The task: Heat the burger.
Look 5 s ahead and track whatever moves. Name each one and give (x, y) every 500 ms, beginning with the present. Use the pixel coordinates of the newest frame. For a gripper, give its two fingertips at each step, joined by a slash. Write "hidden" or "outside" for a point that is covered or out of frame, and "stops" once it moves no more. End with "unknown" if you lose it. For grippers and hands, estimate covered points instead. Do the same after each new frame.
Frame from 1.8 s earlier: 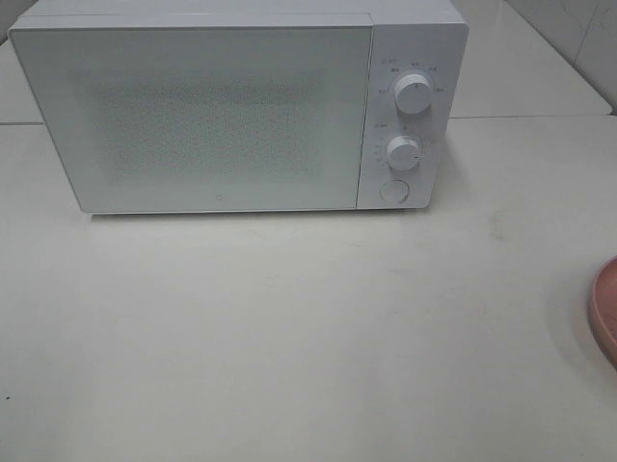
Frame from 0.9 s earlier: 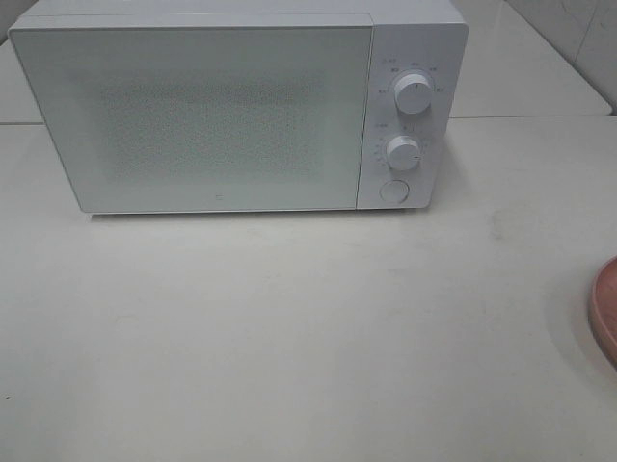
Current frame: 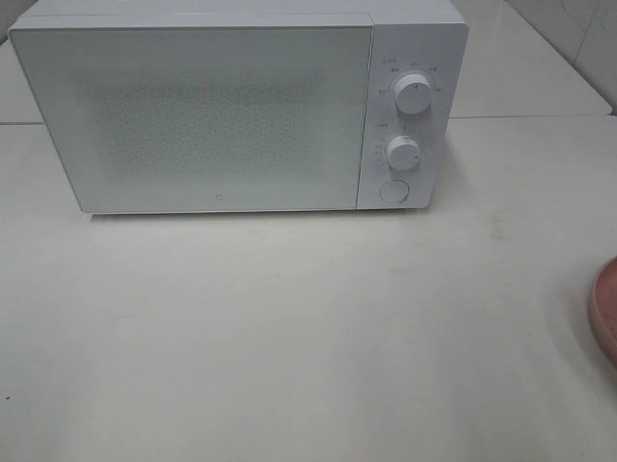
black robot gripper: outside outside (553, 141)/(561, 125) (503, 154)/(511, 138) (458, 183)/(465, 171) (426, 227)/(434, 217) (434, 233)/(442, 225) (452, 229)/(459, 223) (453, 243)/(457, 236) (431, 246)/(434, 239) (414, 232)/(416, 224)

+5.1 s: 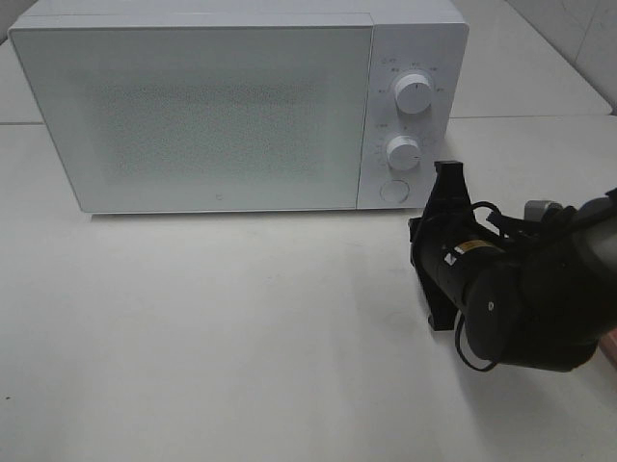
white microwave door: (210, 119) (210, 119) (210, 119) (210, 119) (201, 133) (187, 157) (173, 180) (147, 201) (119, 221) (96, 237) (96, 237)
black robot gripper: (412, 228)/(414, 220) (399, 211)/(401, 204) (392, 201)/(395, 194) (391, 196)/(394, 189) (389, 193)/(392, 187) (388, 193)/(391, 187) (386, 193)/(389, 187) (391, 197)/(394, 191) (398, 202)/(401, 195) (404, 214)/(407, 207) (395, 250)/(398, 245)

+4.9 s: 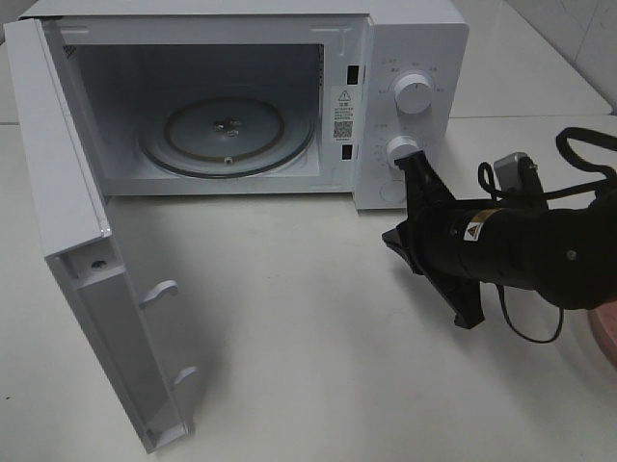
black robot gripper: (385, 240)/(388, 234) (435, 291)/(441, 288) (482, 333)/(489, 333) (508, 325)/(515, 324) (543, 298)/(550, 296) (577, 290)/(596, 281) (575, 302)/(608, 283) (583, 318)/(609, 302) (590, 334)/(611, 321) (601, 339)/(614, 328) (610, 339)/(615, 330)

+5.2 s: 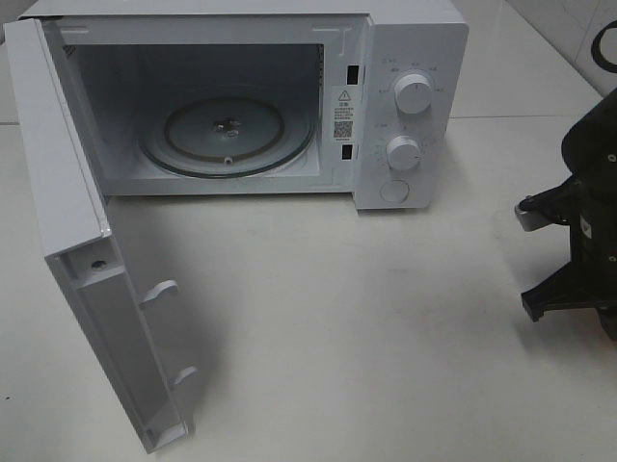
pink plate: hidden hidden hidden hidden hidden hidden (542, 273) (462, 265) (382, 257) (333, 265) (323, 259)
burger: hidden hidden hidden hidden hidden hidden (550, 218) (457, 208) (364, 197) (308, 205) (296, 204)
black robot gripper: (613, 339)/(615, 330) (615, 336)/(615, 327) (615, 348)/(615, 339) (615, 358)/(615, 347) (615, 351)/(615, 336) (588, 315)/(592, 292) (561, 279)/(569, 247) (492, 267)/(494, 236) (423, 255)/(419, 225) (381, 259)/(374, 229) (373, 247)/(365, 219)

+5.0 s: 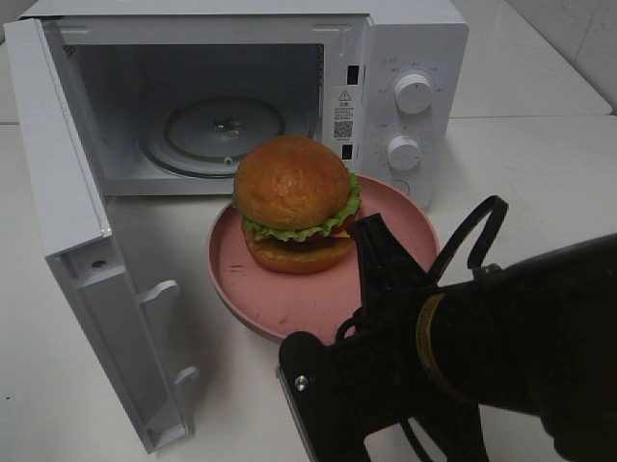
pink plate: (323, 259) (312, 237) (320, 237) (296, 232) (275, 215) (248, 192) (226, 182) (213, 173) (202, 155) (193, 139) (206, 127)
burger: (296, 204) (280, 190) (289, 192) (268, 187) (249, 174) (228, 150) (208, 140) (197, 134) (186, 118) (178, 101) (193, 93)
black robot gripper: (373, 247)/(365, 219) (372, 219)/(362, 193) (380, 209)/(375, 185) (364, 198)/(358, 175) (336, 177)/(330, 154) (306, 153)/(300, 131) (280, 139)/(273, 118) (260, 129)/(253, 109) (243, 112)/(236, 92) (230, 99)/(224, 80) (239, 94)/(233, 76)

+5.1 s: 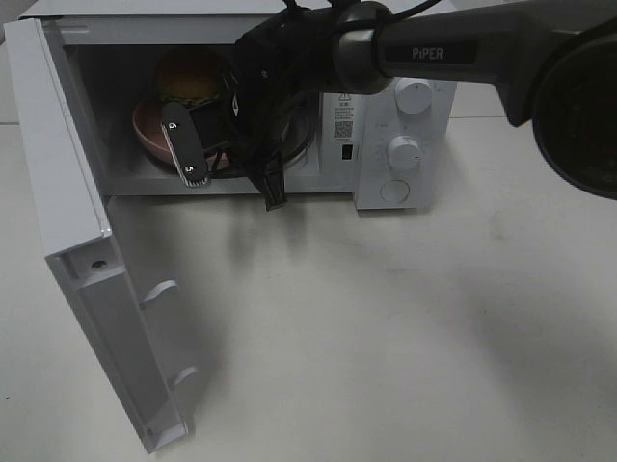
pink plate: (209, 125) (228, 127) stops
burger: (196, 91) (215, 91) stops
black robot gripper: (241, 92)/(235, 75) (258, 94)/(253, 77) (271, 103)/(267, 74) (285, 112)/(281, 70) (303, 124)/(301, 71) (346, 145)/(348, 92) (426, 180)/(437, 128) (517, 224)/(536, 168) outside outside outside

